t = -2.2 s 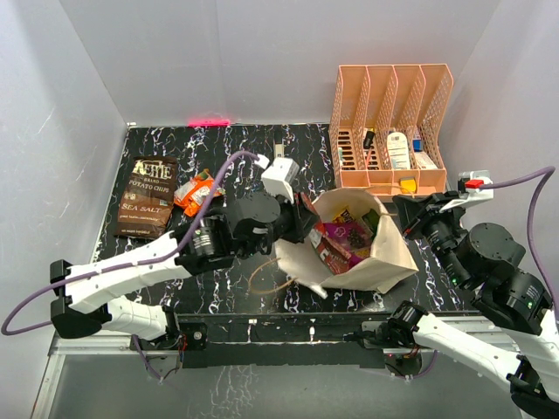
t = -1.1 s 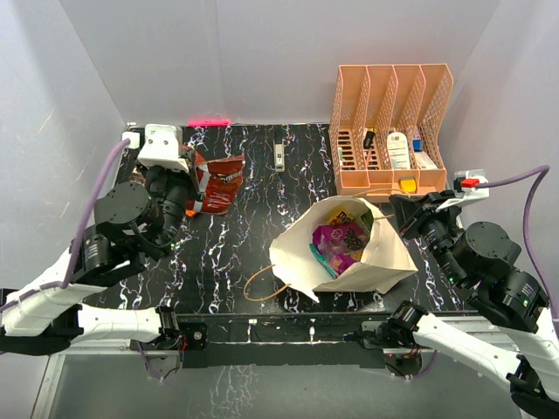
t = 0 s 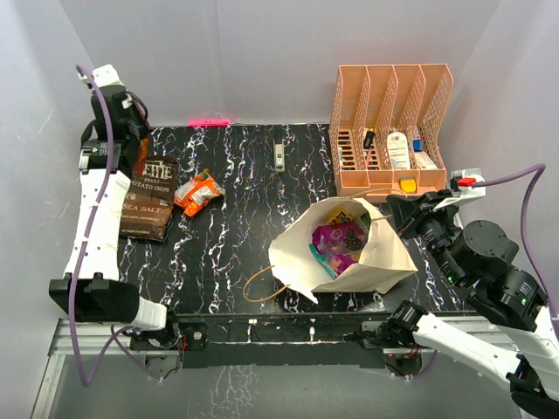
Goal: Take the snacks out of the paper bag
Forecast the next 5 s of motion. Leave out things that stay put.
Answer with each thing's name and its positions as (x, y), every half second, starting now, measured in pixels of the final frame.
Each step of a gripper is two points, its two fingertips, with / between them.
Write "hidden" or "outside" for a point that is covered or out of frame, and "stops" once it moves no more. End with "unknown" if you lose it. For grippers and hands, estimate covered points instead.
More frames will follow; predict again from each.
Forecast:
paper bag: (344, 249) (344, 249) (342, 250) (342, 250) (342, 250) (340, 250) (329, 254) (321, 263) (324, 260) (331, 257) (326, 262)
red Doritos bag: (137, 155) (148, 170) (156, 166) (166, 159) (162, 178) (160, 190) (157, 196) stops
purple snack bag: (340, 246) (339, 246) (338, 247) (338, 247) (337, 248) (336, 249) (328, 252) hidden hidden (325, 258) hidden
robot's left gripper: (137, 122)/(137, 122) (128, 132)/(128, 132) (143, 137)/(143, 137) (146, 125)/(146, 125) (133, 199)/(133, 199) (140, 223)/(144, 206) (203, 208)/(218, 191) (211, 223)/(228, 211) (223, 238)/(237, 230) (287, 280)/(299, 282) (296, 269)/(308, 271)
robot's right gripper: (388, 194)/(389, 194) (383, 196)/(384, 196) (382, 196)/(383, 196) (383, 196)/(384, 196) (386, 196)/(387, 196) (378, 200)/(379, 200) (325, 233)/(326, 232) (288, 264)/(288, 264) (315, 228)/(315, 228) (340, 228)/(340, 227) (371, 198)/(371, 198)

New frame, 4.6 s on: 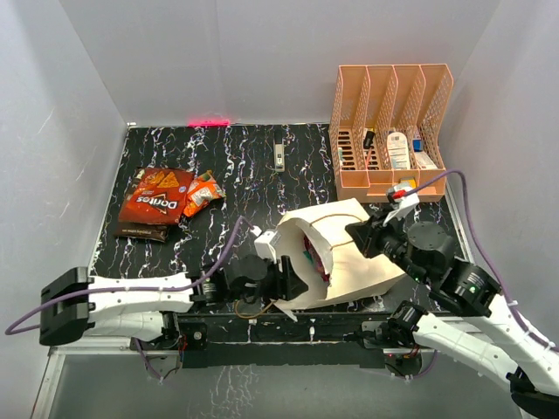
paper bag: (334, 256) (323, 264) (319, 268) (327, 262) (335, 255) (331, 261) (330, 262) (333, 260) stops
purple snack bag: (325, 258) hidden hidden hidden (336, 263) hidden hidden hidden (331, 267) (322, 261) (305, 261)
teal snack packet: (321, 263) hidden hidden hidden (333, 271) (325, 271) hidden hidden hidden (331, 276) hidden
robot's left gripper: (295, 281)/(306, 283) (284, 262)/(297, 263) (243, 263)/(262, 261) (260, 268)/(282, 268) (269, 269)/(290, 270) (277, 266)/(290, 268) (304, 271)/(318, 271) (311, 257)/(326, 253) (319, 256)/(332, 253) (317, 244)/(317, 244) (299, 247)/(299, 247)
robot's right gripper: (347, 224)/(347, 224) (341, 208)/(342, 208) (307, 216)/(308, 215) (318, 237)/(319, 237) (318, 253)/(318, 252) (320, 228)/(320, 228) (316, 226)/(316, 226) (322, 224)/(322, 224) (327, 224)/(327, 224) (334, 228)/(334, 228) (337, 227)/(337, 227)

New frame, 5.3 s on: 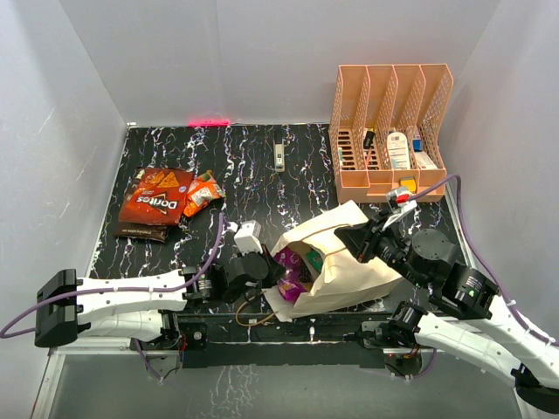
purple snack bag: (292, 274) (292, 276) (293, 278) (280, 274) (250, 260) (220, 226) (198, 198) (175, 167) (158, 186) (159, 190) (157, 198)
robot's left gripper: (283, 266)/(283, 266) (265, 281)/(286, 277) (285, 280)/(295, 279) (269, 274)/(278, 273) (251, 261)/(260, 263) (200, 209)/(211, 211) (200, 191)/(210, 192) (153, 165)/(159, 159) (153, 190)/(156, 184) (142, 196)/(150, 179) (148, 209)/(160, 187)
robot's right gripper: (335, 228)/(336, 228) (329, 232)/(329, 232) (331, 232)/(332, 232) (336, 231)/(336, 231) (338, 230)/(338, 230) (343, 230)/(344, 229) stops

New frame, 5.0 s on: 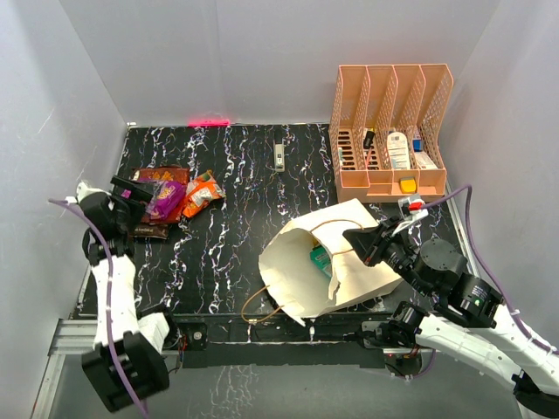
paper bag: (327, 259) (329, 258) (336, 255) (339, 255) (337, 257) (336, 257) (343, 253) (346, 244) (334, 244) (332, 248) (332, 243)
teal snack packet: (326, 264) (328, 263) (334, 261) (335, 260) (332, 261) (330, 262) (340, 259) (337, 250) (329, 246) stops
dark green snack packet: hidden hidden (348, 254) (349, 253) hidden hidden (352, 251) (363, 235) (354, 238) (351, 243) hidden
yellow M&M's packet: hidden (322, 240) (326, 236) (328, 236) (326, 238) hidden (332, 234) (339, 226) (335, 227) (331, 229) (331, 228)
robot's left gripper: (140, 207)/(152, 185) (229, 229)/(243, 220) (267, 262)/(286, 263) (291, 267)/(312, 274) (283, 258)/(307, 267) (306, 271)/(326, 281) (308, 264)/(330, 280) (263, 243)/(291, 250) (259, 266)/(281, 267) (239, 231)/(269, 232) (257, 249)/(264, 249)
robot's right gripper: (344, 230)/(345, 230) (353, 229)/(354, 229) (362, 230)/(362, 230) (371, 234)/(371, 234) (352, 211)/(353, 211) (348, 251)/(348, 251) (368, 231)/(368, 231) (359, 176)/(360, 176) (346, 181)/(347, 181) (348, 191)/(349, 190) (342, 179)/(343, 179)

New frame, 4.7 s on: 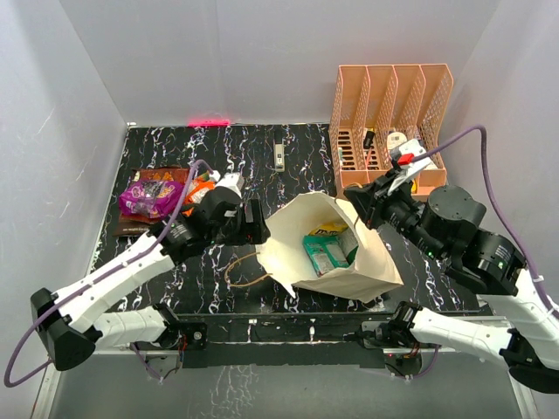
paper bag: (332, 250) (332, 239) (336, 247) (334, 259) stops
teal snack packet: (326, 254) (326, 245) (337, 257) hidden (336, 264) stops
yellow M&M's packet: (329, 230) (332, 227) hidden hidden (328, 240) hidden hidden hidden hidden hidden (326, 242)
robot's left gripper: (243, 234)/(268, 233) (272, 251)/(272, 251) (305, 270)/(305, 270) (269, 274)/(283, 274) (288, 267)/(302, 278) (310, 267)/(320, 276) (317, 276)/(322, 277) (310, 273)/(320, 272) (317, 267)/(333, 264) (303, 265)/(326, 263) (307, 274)/(319, 281)
robot's right gripper: (344, 189)/(344, 188) (327, 166)/(328, 165) (328, 191)/(328, 191) (320, 254)/(321, 254) (332, 244)/(332, 243) (342, 244)/(342, 243) (335, 240)/(335, 240) (338, 234)/(338, 234) (334, 243)/(334, 242) (337, 242)/(337, 242) (337, 238)/(337, 238)

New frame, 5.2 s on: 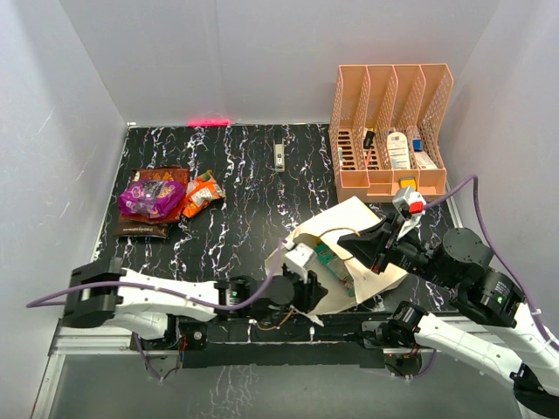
teal snack packet: (336, 268) (337, 268) (337, 268) hidden hidden hidden hidden (335, 260) (316, 262) (306, 267) (310, 280)
robot's left gripper: (321, 284)/(326, 287) (332, 280)/(335, 283) (316, 269)/(339, 272) (320, 257)/(333, 256) (319, 252)/(342, 248) (315, 257)/(334, 251) (324, 250)/(330, 248) (320, 250)/(320, 250) (306, 253)/(306, 253) (289, 263)/(289, 263) (287, 273)/(290, 272)
robot's right gripper: (337, 238)/(337, 237) (339, 235)/(339, 235) (338, 235)/(338, 235) (339, 237)/(339, 236) (337, 237)/(337, 237) (338, 238)/(339, 238) (338, 236)/(339, 236) (344, 236)/(344, 235) (349, 235)/(350, 235) (346, 238)/(346, 237) (338, 240)/(338, 239)

